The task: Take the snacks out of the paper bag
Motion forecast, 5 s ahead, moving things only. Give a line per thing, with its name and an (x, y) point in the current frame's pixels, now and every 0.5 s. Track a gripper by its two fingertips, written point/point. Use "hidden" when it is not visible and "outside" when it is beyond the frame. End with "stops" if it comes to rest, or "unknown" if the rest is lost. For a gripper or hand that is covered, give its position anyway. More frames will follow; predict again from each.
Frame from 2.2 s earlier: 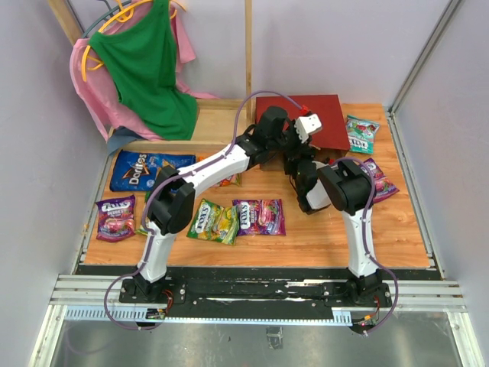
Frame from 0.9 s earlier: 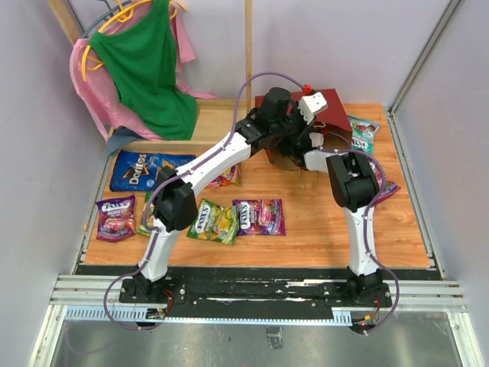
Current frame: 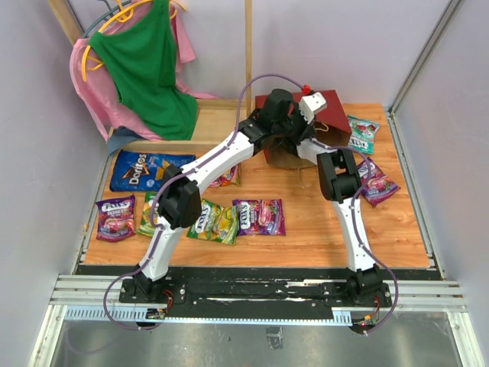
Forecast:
red paper bag: (303, 128) (309, 135) (306, 139) (302, 144) (299, 143) (298, 142) (298, 142) (298, 142) (298, 142) (299, 139) (300, 129)
yellow snack packet: hidden hidden (291, 160) (321, 193) (330, 231) (332, 239) stops
robot's left gripper: (315, 132)/(315, 132) (306, 126)/(306, 126) (298, 123)/(298, 123) (290, 126)/(290, 126) (291, 126)/(291, 126) (294, 117)/(294, 117) (294, 119)/(294, 119) (294, 119)/(294, 119) (294, 120)/(294, 120) (286, 111)/(300, 124) (255, 81)/(279, 96)
robot's right gripper: (267, 127)/(268, 128) (275, 150)/(275, 150) (285, 162)/(286, 162) (317, 193)/(318, 193) (322, 229)/(335, 243) (320, 207)/(334, 216) (305, 197)/(317, 203) (299, 189)/(307, 193) (295, 190)/(295, 190) (299, 183)/(299, 183) (300, 168)/(301, 168)

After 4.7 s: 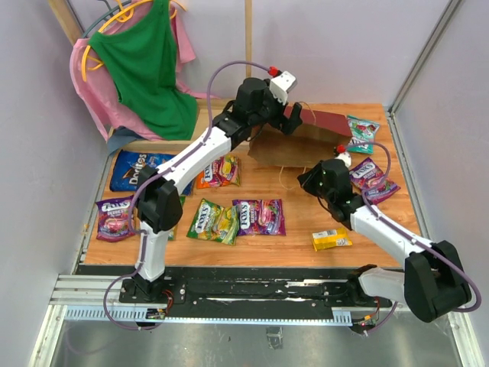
red paper bag: (300, 137) (301, 122) (302, 115) stops
robot's left gripper: (282, 104)/(302, 120) (219, 68)/(248, 81) (215, 87)/(244, 98) (211, 109)/(237, 120) (247, 166)/(267, 179) (261, 188)/(279, 199) (261, 194)/(279, 205) (261, 199)/(279, 209) (261, 198)/(279, 209) stops
robot's right gripper: (300, 177)/(300, 177) (303, 160)/(303, 160) (308, 132)/(308, 133) (300, 117)/(319, 128) (316, 183)/(338, 194) (336, 198)/(357, 209) (351, 161)/(369, 166) (354, 177)/(372, 178) (358, 183)/(365, 183) (360, 184)/(366, 186) (376, 177)/(396, 192)

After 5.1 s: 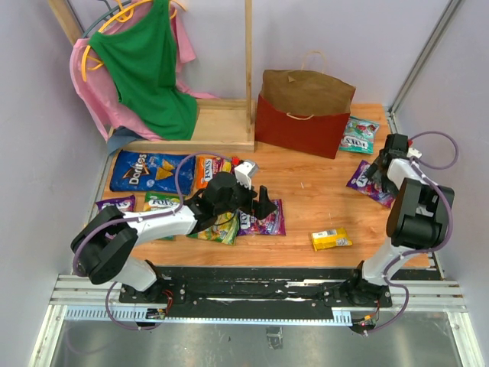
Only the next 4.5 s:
purple Fox's candy packet: (373, 183) (360, 177) (331, 166) (305, 182) (297, 185) (290, 182) (275, 178) (262, 173) stops
robot's left gripper: (258, 195)/(276, 206) (256, 194)/(275, 204) (255, 192)/(274, 202) (253, 192)/(273, 203) (250, 191)/(270, 202) (250, 192)/(270, 203) (246, 191)/(267, 201) (231, 184)/(252, 190) (192, 164)/(215, 163) (177, 169)/(198, 163)
robot's right gripper: (374, 181)/(394, 195) (357, 177)/(373, 189) (318, 171)/(334, 181) (279, 183)/(295, 191) (285, 181)/(304, 186) (302, 189)/(316, 192) (276, 180)/(290, 182) (263, 179)/(282, 180) (291, 178)/(316, 180) (319, 184)/(346, 188)

